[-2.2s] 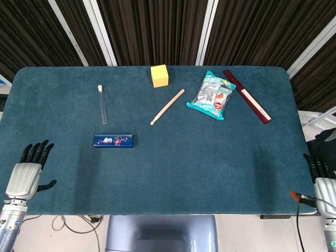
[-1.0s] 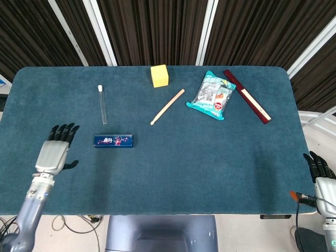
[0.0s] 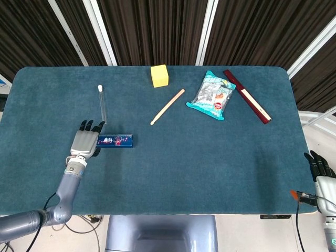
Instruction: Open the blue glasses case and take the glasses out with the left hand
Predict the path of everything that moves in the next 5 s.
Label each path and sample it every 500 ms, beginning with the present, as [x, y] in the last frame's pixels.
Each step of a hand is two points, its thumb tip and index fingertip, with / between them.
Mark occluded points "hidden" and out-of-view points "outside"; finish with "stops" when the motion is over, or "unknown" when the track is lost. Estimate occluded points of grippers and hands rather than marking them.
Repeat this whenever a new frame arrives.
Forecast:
blue glasses case: [113, 141] [113, 141] [113, 141] [113, 140] [114, 136] [114, 134] [114, 134] [114, 134] [110, 140] [115, 151] [122, 160]
wire-framed glasses: hidden hidden hidden hidden [116, 140] [116, 140] [116, 140] [116, 140] [117, 144] [122, 149] [128, 152]
glass test tube with white stopper: [102, 104] [102, 104] [102, 104] [102, 104] [102, 104] [102, 104] [102, 104] [102, 104] [96, 106] [92, 107] [91, 107]
left hand: [100, 148]/[103, 122] [102, 147]/[106, 122] [103, 146]/[108, 122] [103, 143]/[108, 121] [101, 131]/[104, 110] [96, 135]/[98, 113] [91, 152]/[95, 128] [92, 160]/[97, 139] [97, 172]/[103, 152] [115, 178]/[124, 156] [129, 171]/[139, 147]

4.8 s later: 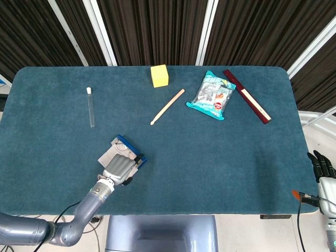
blue glasses case: [122, 160] [122, 160] [122, 160] [121, 163] [121, 164] [121, 164] [121, 164] [120, 164] [114, 159] [105, 151] [101, 149]
wire-framed glasses: [128, 152] [128, 152] [128, 152] [122, 154] [121, 154] [121, 154] [121, 154] [120, 154] [114, 149] [105, 142] [100, 140]
left hand: [131, 178]/[143, 155] [125, 161]/[134, 136] [119, 159]/[125, 137] [100, 159]/[105, 141] [107, 154]/[110, 141] [118, 151]/[121, 140] [121, 152]/[123, 143] [121, 151]/[123, 143] [115, 146]/[117, 137] [106, 140]/[108, 127] [102, 139]/[104, 125]

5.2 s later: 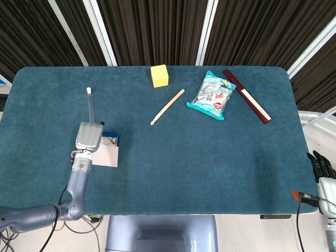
wire-framed glasses: [99, 140] [97, 151] [96, 165] [96, 166] [96, 166] [96, 166] [96, 166] [97, 167] [110, 166] [130, 166] [145, 166]
left hand: [100, 138]/[103, 124] [99, 139]/[102, 124] [100, 140]/[103, 123] [100, 145]/[102, 128] [97, 156]/[98, 146] [95, 165]/[96, 159] [95, 165]/[95, 160] [96, 166]/[96, 162] [108, 166]/[109, 162] [128, 166]/[130, 159] [141, 169]/[145, 154]

